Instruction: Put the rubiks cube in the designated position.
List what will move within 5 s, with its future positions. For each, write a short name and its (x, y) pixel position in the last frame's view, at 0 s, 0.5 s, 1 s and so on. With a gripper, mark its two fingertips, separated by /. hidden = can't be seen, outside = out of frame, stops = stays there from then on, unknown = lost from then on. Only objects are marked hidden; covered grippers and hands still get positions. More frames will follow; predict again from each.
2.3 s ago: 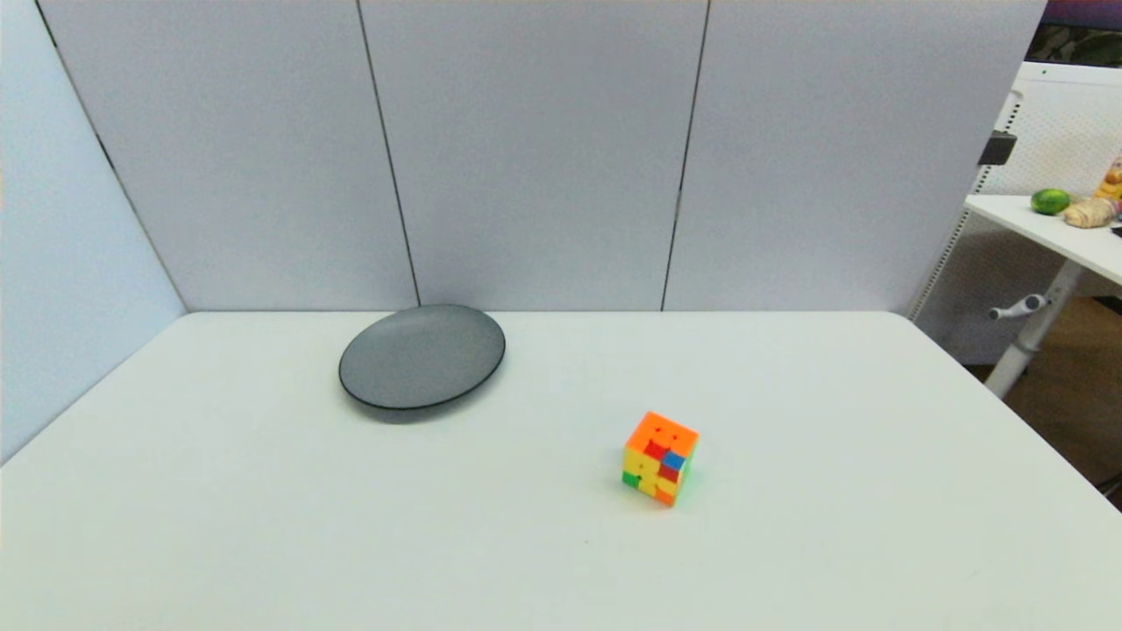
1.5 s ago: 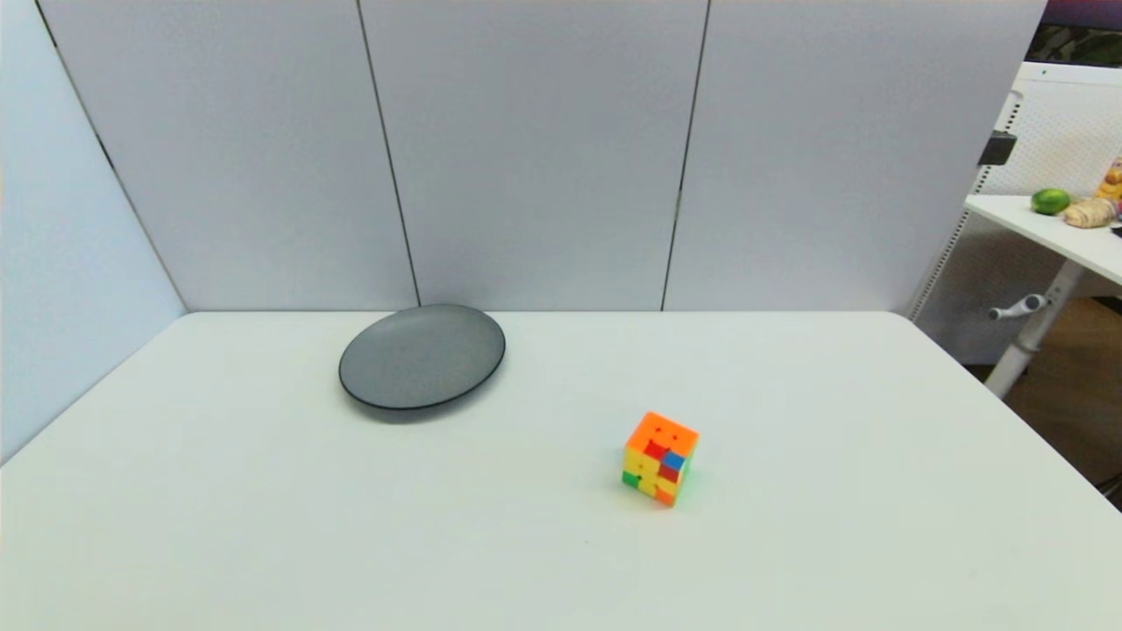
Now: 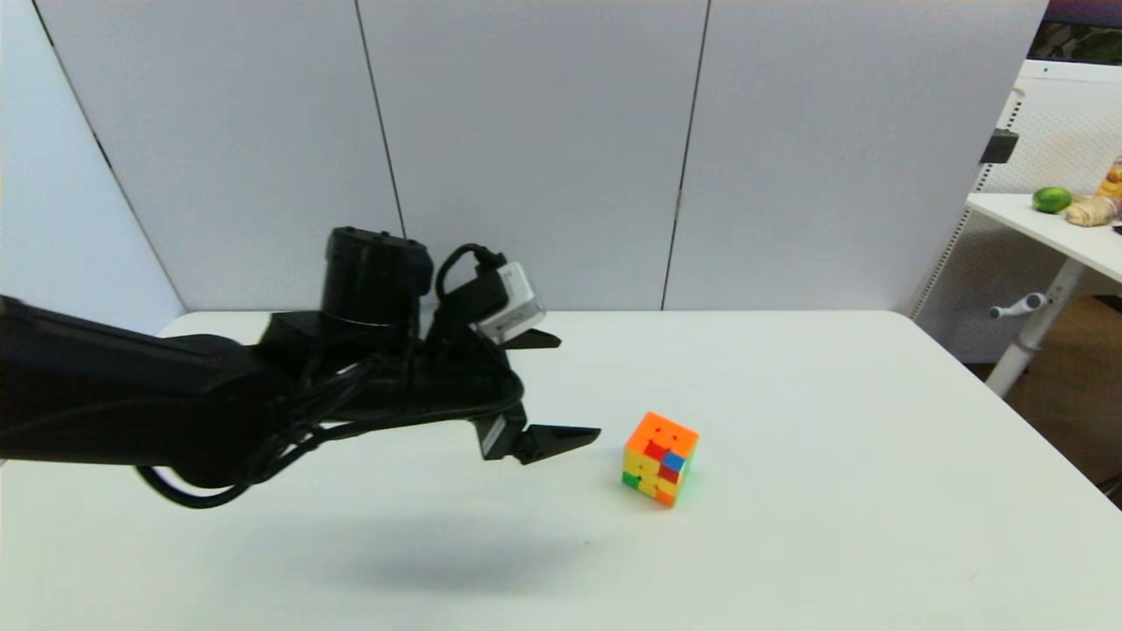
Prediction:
multicolored Rubik's cube: (659, 459) (659, 459) (659, 459) (659, 459) (659, 459) (659, 459) (655, 460) (648, 460) (641, 461) (635, 445) (593, 398)
robot's left gripper: (567, 345)/(606, 434) (635, 367)/(677, 445) (641, 375)/(683, 457) (634, 392)/(676, 478) (647, 418)/(686, 507) (655, 416)/(694, 501) (660, 420)/(699, 505) (668, 428)/(695, 487) (668, 428)/(695, 486) (667, 412)/(691, 459) (626, 372)/(649, 412)

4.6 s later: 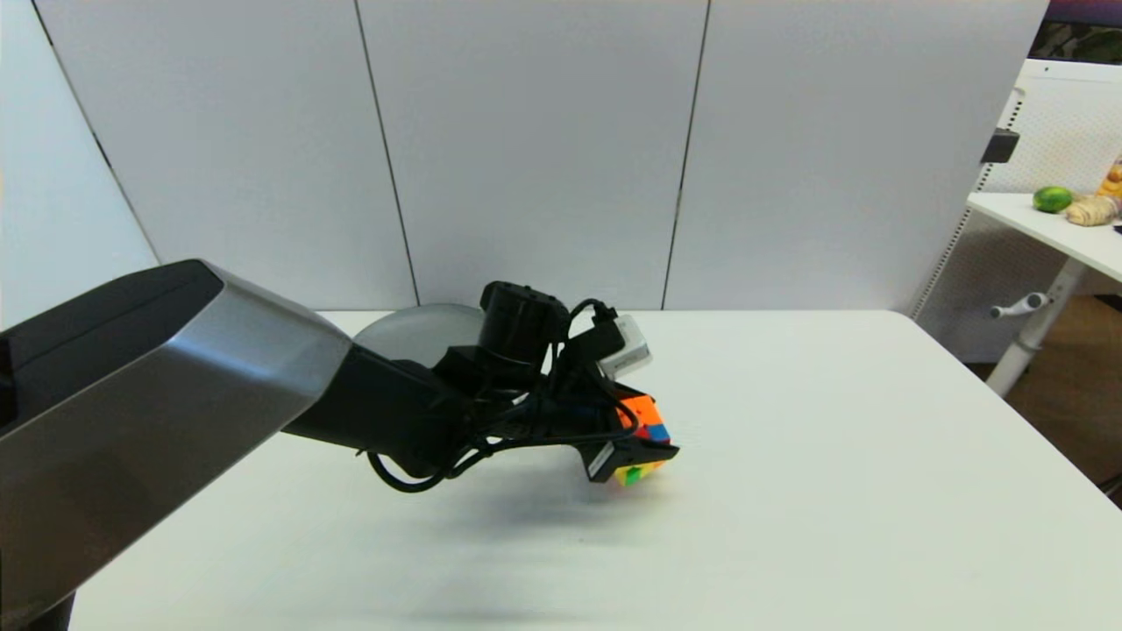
multicolored Rubik's cube: (635, 440) (577, 386) (451, 317) (359, 292) (324, 303) (310, 315) (312, 328) (310, 338) stops
robot's left gripper: (664, 407)/(688, 453) (604, 354)/(627, 392) (465, 287)/(489, 311) (366, 263)/(393, 281) (334, 277)/(360, 293) (319, 287)/(346, 301) (319, 297)/(350, 313) (298, 268)/(341, 291) (224, 268)/(294, 302) (142, 386)/(237, 456) outside

